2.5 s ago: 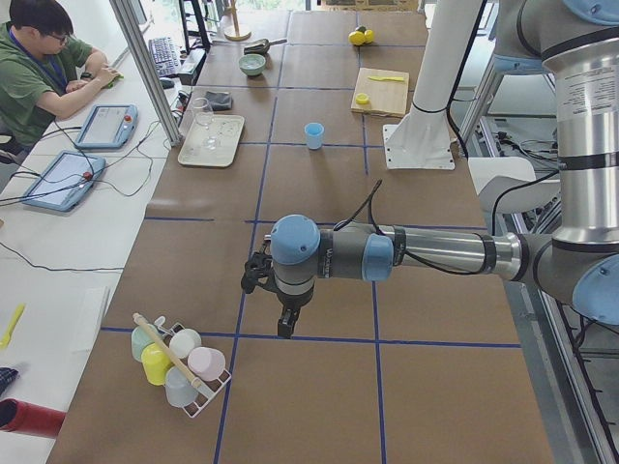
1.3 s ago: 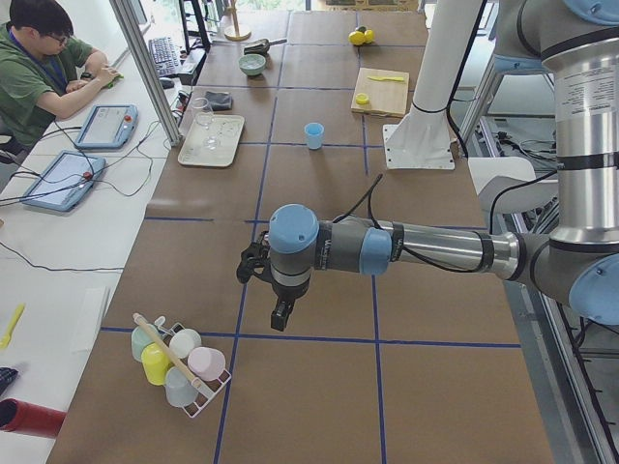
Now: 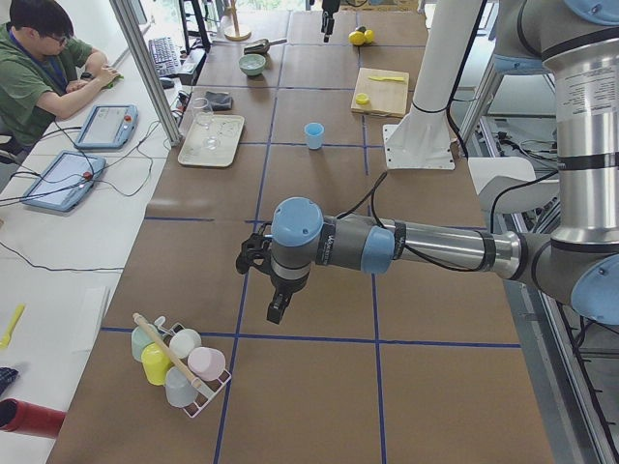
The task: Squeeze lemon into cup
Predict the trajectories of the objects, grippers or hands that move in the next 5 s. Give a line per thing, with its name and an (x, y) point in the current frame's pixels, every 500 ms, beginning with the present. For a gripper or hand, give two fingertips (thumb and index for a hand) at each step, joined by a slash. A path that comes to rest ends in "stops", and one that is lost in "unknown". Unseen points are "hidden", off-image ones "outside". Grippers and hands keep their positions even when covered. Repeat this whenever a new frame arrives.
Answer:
yellow lemon slice: (362, 98) (362, 98) (362, 98) (362, 98) (362, 98) (362, 98) (362, 98) (362, 96) (360, 94) (354, 90) (347, 86)
hand on the left: (70, 85)/(66, 92) (70, 85)/(66, 92) (70, 85)/(66, 92) (70, 85)/(66, 92) (69, 80)/(66, 83) (69, 71)/(66, 66) (68, 72)/(65, 66) (68, 74)/(65, 72) (69, 76)/(65, 78) (69, 80)/(65, 84) (70, 84)/(65, 90)
robot's right gripper: (326, 45)/(324, 35) (343, 70)/(342, 60) (353, 92)/(353, 81) (357, 102)/(356, 91) (361, 105)/(359, 93) (363, 107)/(361, 96) (363, 107)/(361, 98) (362, 106)/(361, 98) (363, 102)/(362, 95) (362, 96)/(361, 89) (350, 95)/(350, 89)

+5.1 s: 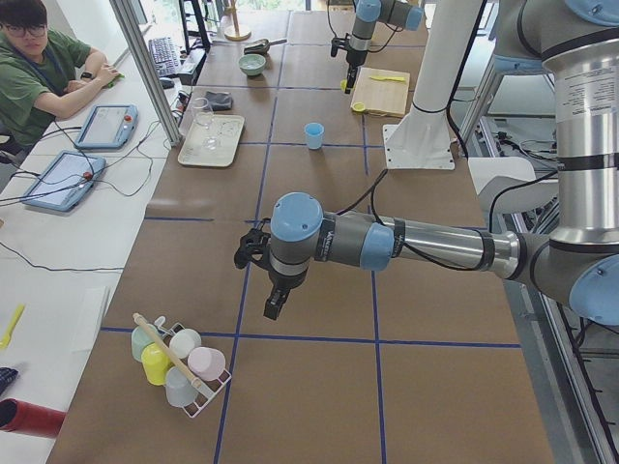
yellow lemon slice: (346, 85) (330, 95) (320, 107) (311, 118) hidden hidden hidden hidden hidden hidden hidden
robot's left gripper: (275, 314)/(291, 282) (275, 314)/(291, 283) (276, 315)/(292, 284) (276, 315)/(292, 283) (276, 315)/(292, 283) (269, 307)/(286, 276) (239, 276)/(263, 251) (228, 240)/(253, 218) (251, 227)/(266, 204) (265, 234)/(268, 216) (265, 241)/(267, 226)
robot's right gripper: (348, 96)/(349, 89) (328, 107)/(330, 100) (310, 122)/(313, 114) (310, 131)/(313, 123) (311, 131)/(315, 117) (307, 112)/(308, 98) (287, 70)/(284, 59) (291, 34)/(287, 24) (309, 9)/outside (318, 3)/outside (319, 3)/outside

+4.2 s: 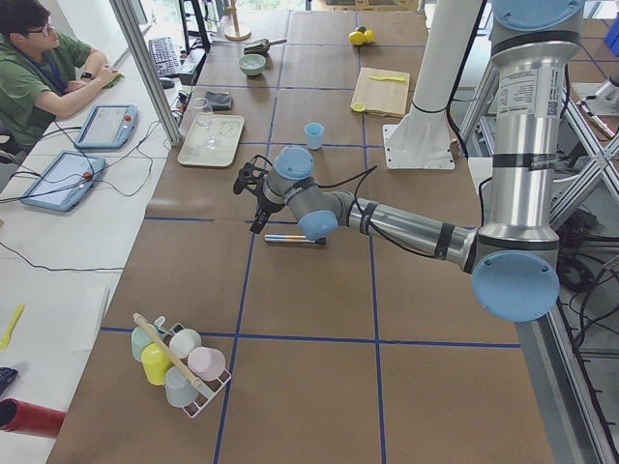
steel muddler with black tip: (295, 239) (295, 239) (295, 239) (295, 239) (295, 239) (295, 239) (295, 236) (295, 234) (292, 215) (286, 179) (290, 136)
robot's left gripper: (256, 230)/(266, 207) (267, 239)/(269, 222) (265, 240)/(267, 226) (265, 246)/(270, 233) (266, 246)/(271, 233) (268, 246)/(273, 233) (271, 245)/(276, 234) (272, 241)/(275, 235) (271, 218)/(274, 212) (264, 158)/(269, 153) (262, 110)/(268, 106)

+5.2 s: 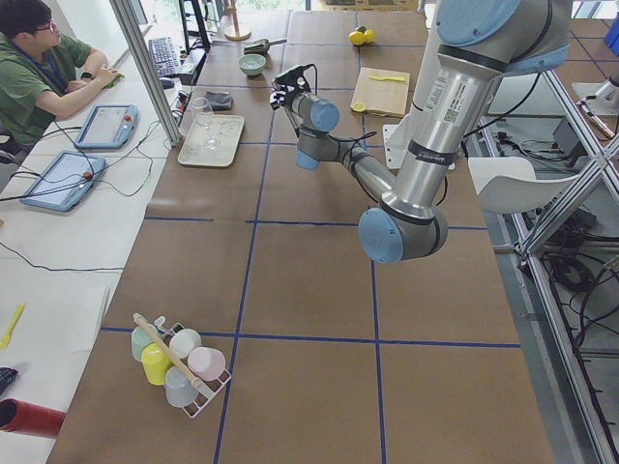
steel muddler with black tip: (292, 119) (300, 111) (308, 103) (312, 101) (311, 106) (310, 109) (300, 101) (290, 111) (285, 153) (294, 191) (301, 223)
hand on the left: (70, 84)/(65, 91) (70, 84)/(65, 91) (70, 84)/(65, 91) (69, 83)/(64, 90) (66, 81)/(62, 88) (62, 78)/(59, 84) (40, 66)/(42, 65) (26, 58)/(32, 52) outside outside outside
hand on the right: (108, 66)/(119, 73) (108, 66)/(119, 73) (108, 66)/(119, 73) (108, 66)/(118, 73) (106, 66)/(115, 71) (101, 65)/(109, 68) (59, 51)/(68, 57) (32, 42)/(41, 50) outside outside outside
robot's left gripper: (271, 95)/(278, 91) (295, 84)/(301, 82) (303, 83)/(309, 80) (300, 88)/(306, 85) (300, 102)/(306, 100) (300, 90)/(306, 87) (287, 78)/(294, 75) (276, 92)/(283, 90) (266, 139)/(273, 136) (273, 195)/(277, 190) (278, 226)/(280, 220)

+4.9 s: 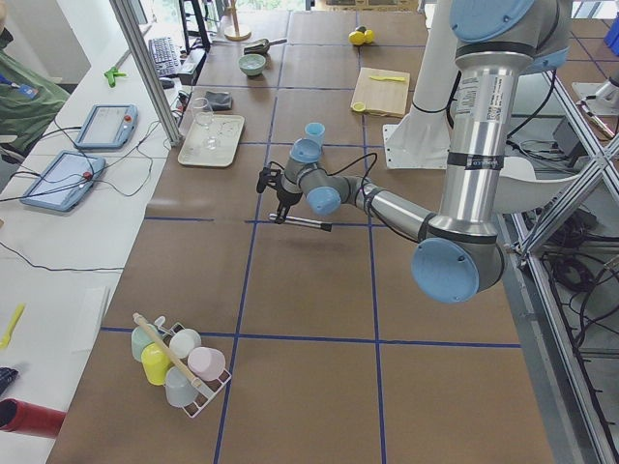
steel muddler with black tip: (301, 221) (300, 231) (300, 238) (300, 238) (300, 238) hidden hidden hidden hidden hidden hidden
robot's left gripper: (278, 222)/(280, 216) (278, 238)/(280, 232) (277, 242)/(279, 235) (268, 244)/(276, 227) (229, 261)/(248, 244) (230, 300)/(249, 273) (260, 334)/(273, 300) (263, 332)/(274, 298) (258, 324)/(271, 291) stops

